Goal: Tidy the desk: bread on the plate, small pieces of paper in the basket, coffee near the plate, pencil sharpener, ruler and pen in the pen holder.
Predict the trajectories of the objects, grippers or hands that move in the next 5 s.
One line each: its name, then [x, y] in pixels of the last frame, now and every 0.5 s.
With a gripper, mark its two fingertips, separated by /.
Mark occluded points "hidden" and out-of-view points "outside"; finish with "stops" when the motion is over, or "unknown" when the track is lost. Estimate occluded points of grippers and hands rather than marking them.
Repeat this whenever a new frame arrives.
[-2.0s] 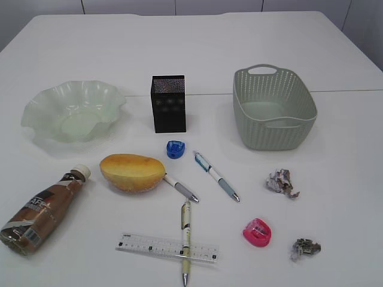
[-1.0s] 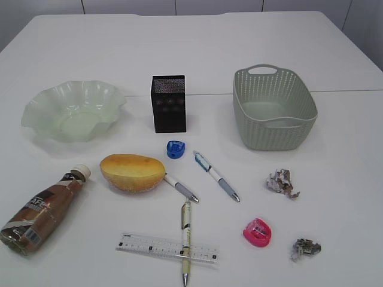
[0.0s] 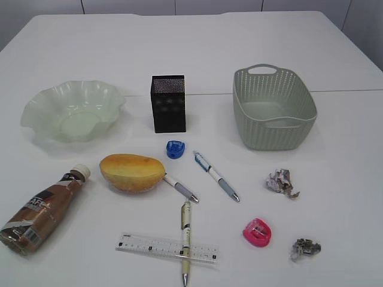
bread roll: [132, 173] [132, 173] [132, 173] [132, 173] [132, 173] [132, 173] [132, 173] [132, 173] [133, 173] [139, 168] [139, 169]
robot's left gripper: outside outside outside [56, 88]/[69, 98] [117, 123]/[121, 137] [122, 118]/[120, 145] [136, 137]/[131, 168] [134, 141]/[132, 172] [138, 149]/[136, 180] [142, 156]/[142, 184] [142, 164]/[142, 177]
robot's right gripper: outside outside outside outside outside outside outside outside [382, 148]/outside stops

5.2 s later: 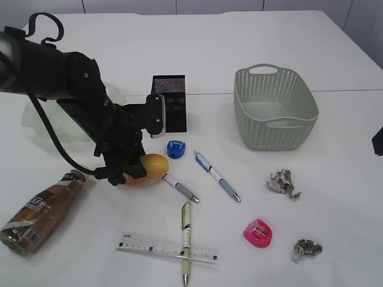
bread roll: [139, 169] [134, 146] [104, 81] [67, 50] [67, 67] [66, 85] [78, 103] [86, 113] stops
robot's left gripper: [142, 164]/[142, 177] [138, 152]/[138, 165] [98, 57]/[106, 70] [63, 55]/[76, 64] [64, 78]/[82, 87] [59, 73]/[83, 85] [57, 73]/[86, 87] [73, 85]/[96, 99] [32, 112]/[59, 125] outside/[21, 114] outside
robot's right gripper: [380, 148]/outside [380, 148]/outside [380, 148]/outside [380, 148]/outside [380, 148]/outside [380, 149]/outside [380, 149]/outside [380, 150]/outside [374, 150]/outside [360, 127]/outside [300, 153]/[328, 151]

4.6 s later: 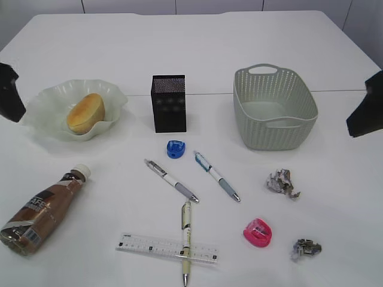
larger crumpled paper: [282, 183] [282, 183] [282, 183] [282, 183] [282, 183] [283, 184] [282, 185] [279, 150] [272, 96] hidden hidden
robot's left gripper: outside/[17, 114] outside outside stops
robot's right gripper: [355, 129]/outside [292, 155]/[320, 152] [270, 167]/[294, 162] [269, 181]/[296, 174] [267, 184]/[293, 177] [268, 187]/[289, 182] [273, 185]/[282, 183] [272, 150]/[280, 148] [260, 73]/[268, 73] [254, 84]/[282, 82] [279, 93]/[311, 90]

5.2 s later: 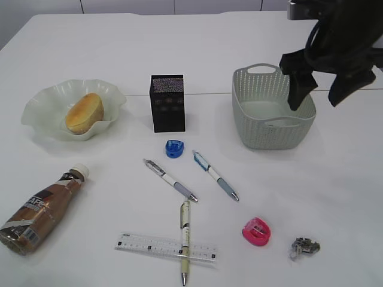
smaller crumpled paper: [306, 249] [306, 249] [305, 248] [305, 248] [305, 248] [304, 243] [308, 244] [305, 242] [285, 171] [276, 129] [279, 124]
robot's right gripper: [295, 106]/[329, 102] [316, 205]/[351, 195] [301, 224]/[336, 218] [291, 236]/[326, 233] [286, 248]/[321, 246] [282, 246]/[316, 244] [290, 247]/[315, 245] [299, 247]/[307, 246] [286, 203]/[292, 203] [267, 87]/[272, 87] [266, 82]/[279, 82]

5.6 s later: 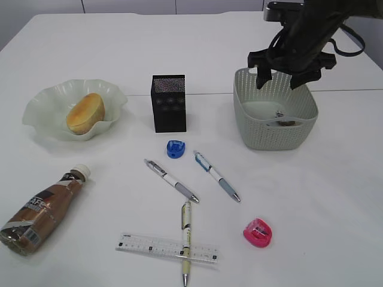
robot's left gripper: outside outside outside outside outside [3, 159]/[34, 167] [30, 178]/[59, 187] [38, 189]/[66, 198] [46, 190]/[73, 199] [45, 194]/[70, 203] [50, 199]/[67, 206]
robot's right gripper: [261, 85]/[289, 84] [257, 87]/[287, 87] [255, 104]/[285, 105] [280, 98]/[315, 97] [340, 175]/[380, 168] [361, 187]/outside [352, 176]/outside [351, 174]/outside stops

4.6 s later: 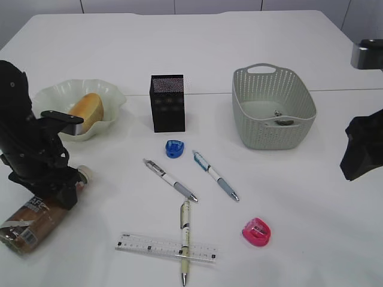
brown coffee bottle: [44, 212] [45, 211] [50, 196] [56, 178] [62, 161] [69, 143] [80, 143] [92, 143] [93, 145] [92, 147] [91, 148]
robot's left gripper: [47, 197]/[69, 205] [51, 199]/[68, 205] [56, 192]/[75, 195] [15, 145]/[37, 150] [19, 109]/[41, 112] [63, 137]/[81, 140] [79, 146]/[96, 148] [87, 144]/[104, 147] [88, 150]/[103, 153] [86, 154]/[102, 157] [85, 154]/[102, 158]
robot's right gripper: [350, 173]/outside [350, 173]/outside [350, 173]/outside [349, 172]/outside [349, 171]/outside [348, 171]/outside [347, 166]/outside [345, 162]/outside [343, 157]/outside [342, 154]/[382, 148] [342, 154]/[382, 148]

